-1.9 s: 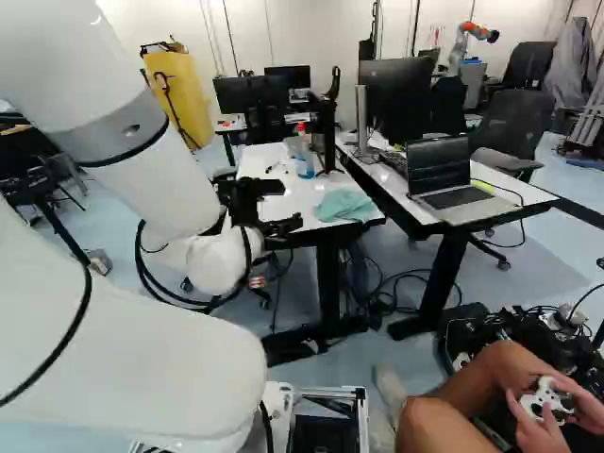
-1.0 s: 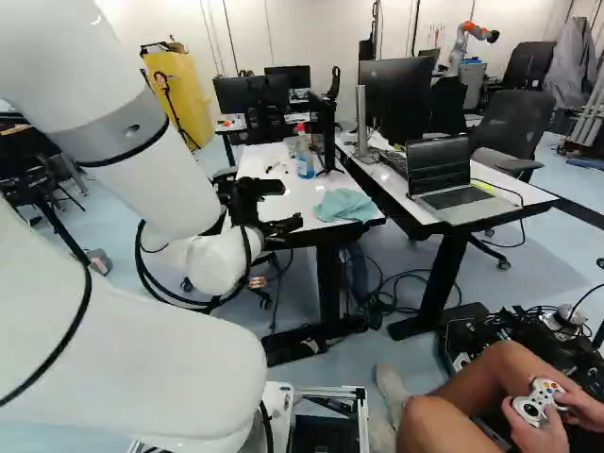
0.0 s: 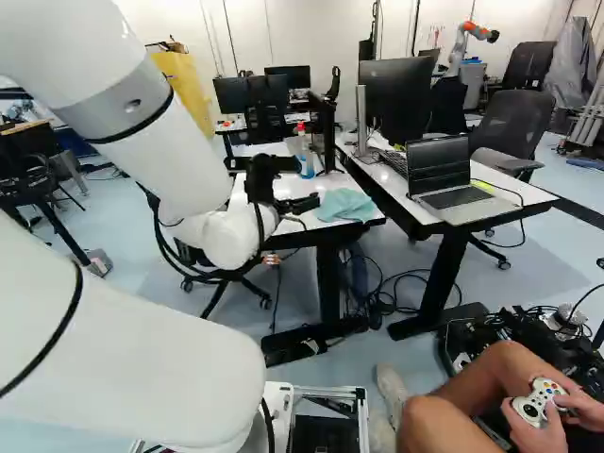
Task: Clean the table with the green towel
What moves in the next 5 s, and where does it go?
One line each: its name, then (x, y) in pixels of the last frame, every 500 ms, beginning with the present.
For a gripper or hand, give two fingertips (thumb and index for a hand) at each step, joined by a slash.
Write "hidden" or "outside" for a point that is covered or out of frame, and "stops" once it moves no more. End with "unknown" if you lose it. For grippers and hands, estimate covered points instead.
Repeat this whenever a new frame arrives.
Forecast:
robot's right gripper: (276, 195)/(317, 197) (292, 186)/(334, 190) (309, 187)/(349, 192) (323, 187)/(362, 193) (333, 189)/(370, 195) (337, 190)/(373, 196) (336, 192)/(371, 198) (335, 196)/(369, 201) (334, 199)/(368, 205) (336, 199)/(366, 205) (349, 202)/(355, 203)

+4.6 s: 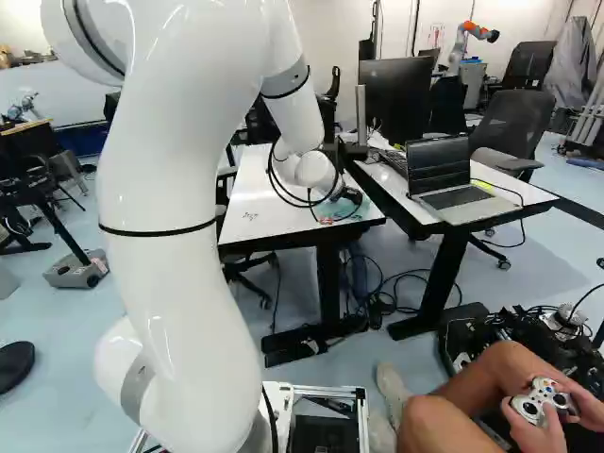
green towel: (343, 205) (342, 202) (341, 198) (337, 195) (331, 191) (321, 186) (309, 186) (297, 190) (285, 193) (277, 194) (277, 196)
robot's right gripper: (339, 200)/(364, 204) (349, 202)/(355, 203) (348, 194)/(354, 195) (343, 185)/(349, 186) (336, 180)/(342, 181) (325, 176)/(331, 176) (313, 172)/(319, 172) (300, 176)/(306, 176) (288, 182)/(294, 182) (279, 184)/(285, 184) (280, 185)/(286, 185)

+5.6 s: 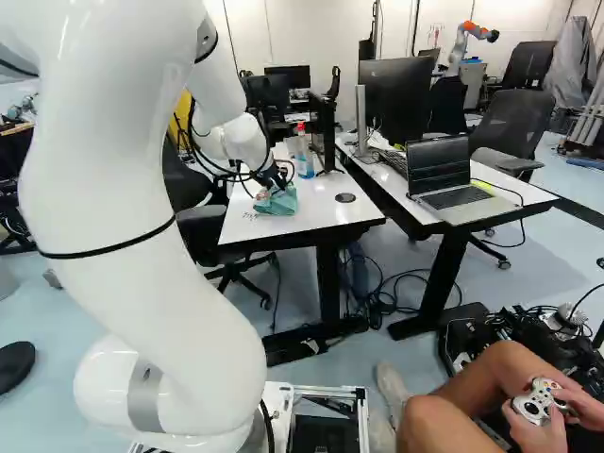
green towel: (277, 201) (277, 202) (277, 203) (277, 204) (277, 205) (277, 207) (277, 207) (277, 207) (275, 207) (270, 207) (259, 207)
robot's right gripper: (280, 191)/(286, 191) (280, 194)/(286, 194) (281, 199)/(286, 199) (281, 198)/(286, 198) (281, 202)/(286, 202) (280, 205)/(286, 205) (280, 205)/(286, 205) (280, 206)/(286, 206) (280, 206)/(286, 205) (275, 203)/(280, 203) (263, 203)/(268, 202)

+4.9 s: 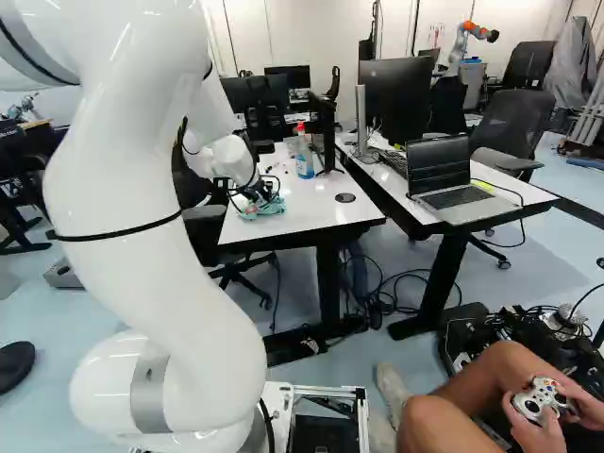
green towel: (261, 207) (248, 209) (241, 215) (248, 219) (259, 220) (270, 218) (274, 212) (269, 207) (263, 203) (252, 205) (243, 210)
human hand on the left: (546, 407)/(508, 393) (551, 409)/(508, 393) (558, 408)/(509, 393) (556, 405)/(508, 393) (554, 403)/(508, 394) (547, 399)/(508, 394) (545, 401)/(508, 393) (546, 403)/(508, 393) (547, 406)/(509, 392) (553, 409)/(509, 391) (559, 410)/(510, 391)
robot's right gripper: (265, 203)/(271, 202) (252, 205)/(258, 205) (244, 212)/(250, 211) (251, 216)/(258, 215) (265, 217)/(271, 216) (278, 214)/(284, 214) (281, 207)/(287, 207) (278, 201)/(284, 201) (268, 198)/(273, 198) (255, 199)/(261, 198) (246, 204)/(252, 203)

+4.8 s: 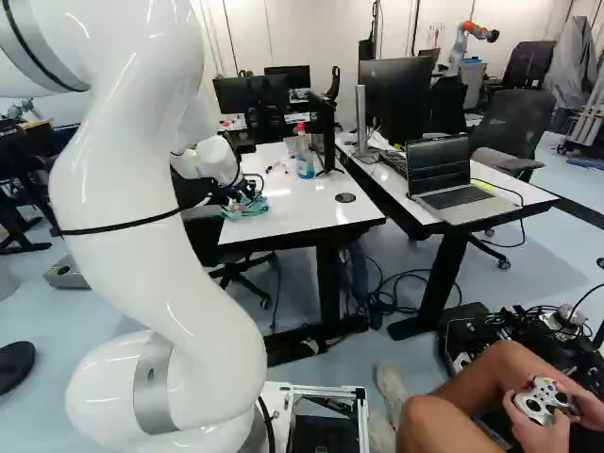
green towel: (244, 208) (240, 213) (247, 215) (255, 217) (262, 219) (264, 218) (261, 219) (253, 221) (244, 223) stops
robot's right gripper: (249, 202)/(254, 201) (244, 208)/(250, 207) (245, 214)/(251, 213) (258, 215)/(264, 215) (270, 215)/(276, 215) (269, 211)/(276, 210) (266, 210)/(273, 210) (259, 210)/(266, 210) (250, 214)/(257, 214) stops

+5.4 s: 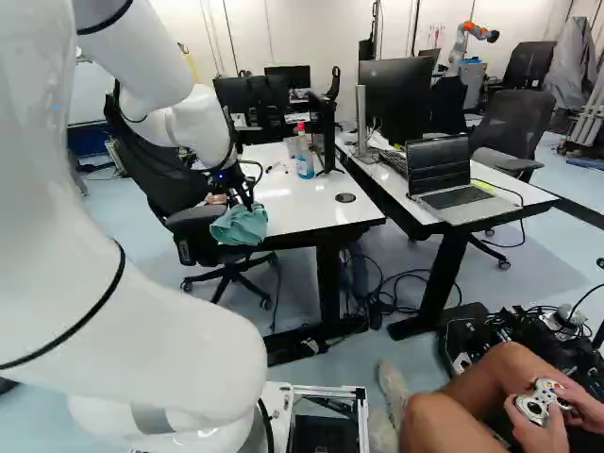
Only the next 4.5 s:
green towel: (240, 225) (251, 220) (268, 216) (284, 211) (300, 206) (314, 203) (328, 201) (339, 198) (348, 196) (351, 207)
human hand on the left: (553, 404)/(511, 396) (548, 407)/(504, 401) (551, 401)/(508, 398) (554, 396)/(512, 394) (555, 394)/(511, 394) (555, 394)/(510, 395) (556, 396)/(508, 395) (552, 396)/(509, 395) (546, 395)/(510, 394) (542, 394)/(511, 394)
human hand on the right: (556, 391)/(539, 378) (549, 395)/(527, 381) (551, 390)/(530, 379) (554, 385)/(537, 376) stops
robot's right gripper: (247, 214)/(254, 214) (258, 209)/(265, 210) (275, 205)/(281, 206) (291, 201)/(297, 202) (307, 197)/(313, 198) (321, 193)/(327, 194) (336, 191)/(342, 193) (350, 189)/(356, 191) (355, 187)/(361, 189) (345, 183)/(371, 189)

